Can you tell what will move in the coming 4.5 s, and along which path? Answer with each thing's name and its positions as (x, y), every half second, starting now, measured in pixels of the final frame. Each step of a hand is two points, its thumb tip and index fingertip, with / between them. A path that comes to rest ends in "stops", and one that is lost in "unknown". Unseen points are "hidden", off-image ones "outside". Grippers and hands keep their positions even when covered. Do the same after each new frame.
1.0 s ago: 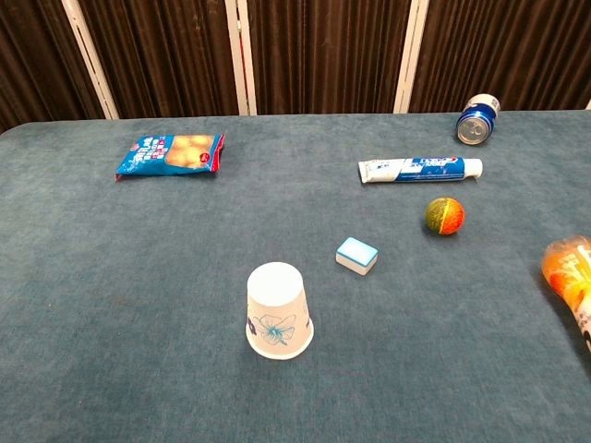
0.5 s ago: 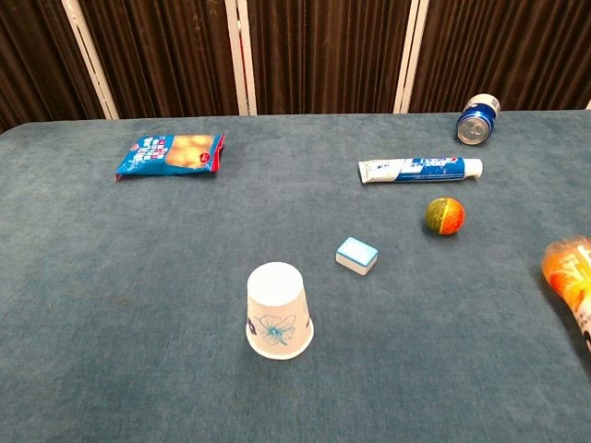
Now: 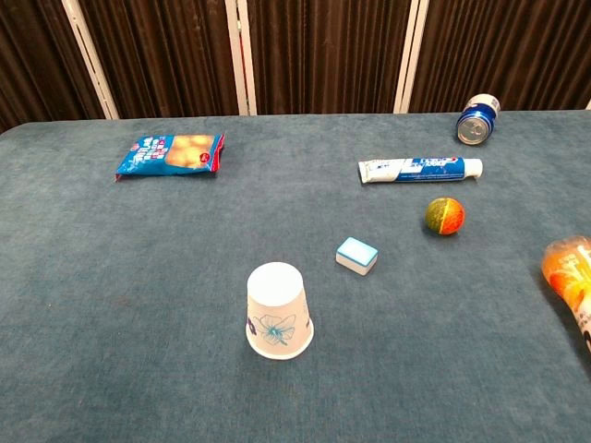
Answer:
white paper cup with flower print: (279, 311) (279, 311) (279, 311) (279, 311) (279, 311) (291, 293) (322, 247) (351, 235) (364, 241) (364, 241)
left robot hand: outside (4, 253)/(96, 130) (148, 285)/(241, 189) (224, 308)/(309, 226) (255, 317)/(325, 247) (276, 298)/(332, 239) (312, 251)/(357, 193) (345, 240)/(383, 184) (349, 248)/(394, 180) (333, 249)/(389, 157)

